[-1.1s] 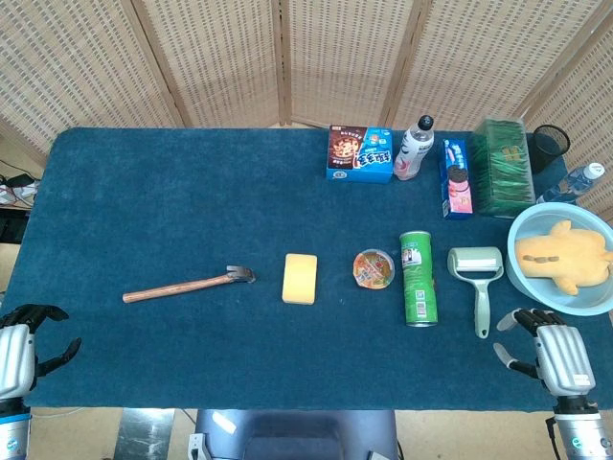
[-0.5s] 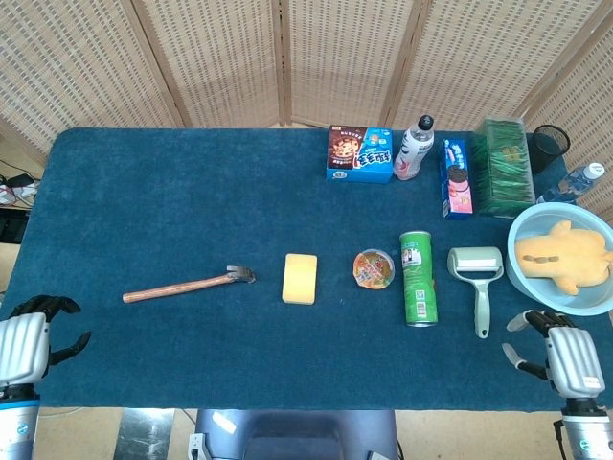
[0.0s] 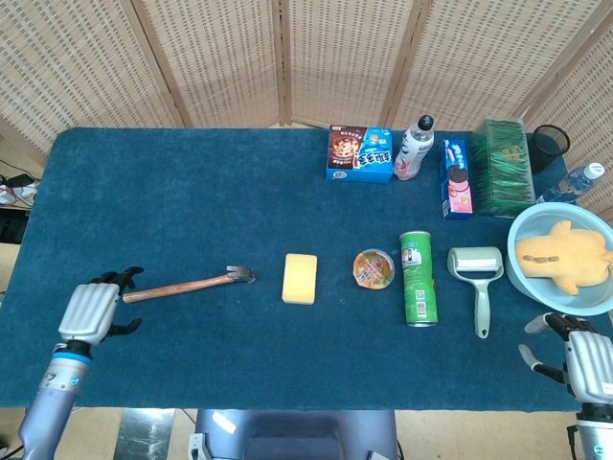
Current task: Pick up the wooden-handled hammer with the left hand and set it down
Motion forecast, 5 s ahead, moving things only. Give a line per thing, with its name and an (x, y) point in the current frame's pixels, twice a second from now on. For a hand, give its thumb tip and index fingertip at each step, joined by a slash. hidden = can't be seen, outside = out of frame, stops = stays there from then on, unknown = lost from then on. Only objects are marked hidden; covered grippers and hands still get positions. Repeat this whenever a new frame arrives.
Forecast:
wooden-handled hammer: (190, 286) (190, 286) (190, 286) (190, 282) (198, 280) (205, 268) (206, 266) (226, 270) (236, 269) (239, 251) (241, 253)
left hand: (142, 319)/(144, 270) (181, 301)/(192, 254) (193, 296)/(207, 258) (195, 290)/(210, 266) (206, 289)/(215, 271) (216, 275)/(225, 257) (219, 274)/(229, 258) (238, 279)/(249, 264) (247, 277)/(257, 262) (250, 262)/(260, 246) (252, 263)/(261, 247)
right hand: (520, 345)/(526, 331) (530, 347)/(535, 333) (537, 350)/(544, 334) (541, 356)/(549, 341) (547, 362)/(555, 347) (548, 364)/(556, 349) (550, 366)/(558, 352) (558, 370)/(567, 356) (563, 372)/(573, 357) stops

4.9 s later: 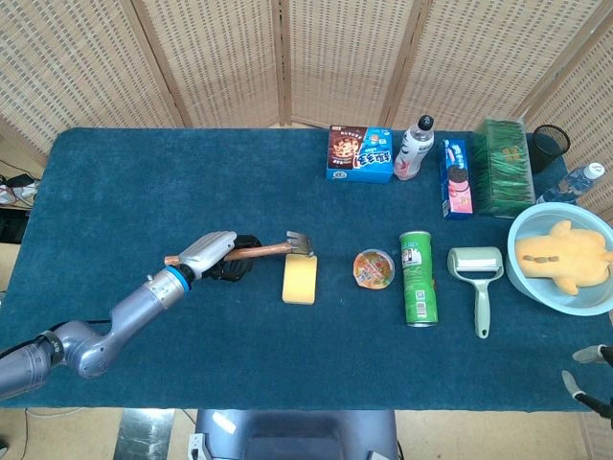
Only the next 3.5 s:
wooden-handled hammer: (239, 252) (244, 259) (241, 269) (233, 257) (196, 269) (190, 278) (199, 285) (199, 285)
left hand: (251, 263)/(261, 247) (253, 267)/(262, 252) (248, 278)/(257, 263) (239, 266)/(248, 249) (211, 276)/(220, 260) (203, 286)/(213, 261) (192, 301)/(201, 242) (125, 323)/(115, 262)
right hand: (564, 371)/(573, 356) (564, 372)/(573, 358) (567, 374)/(575, 359) (563, 373)/(572, 358) (552, 368)/(560, 354) (547, 366)/(556, 351) (543, 362)/(551, 348) (516, 353)/(521, 339)

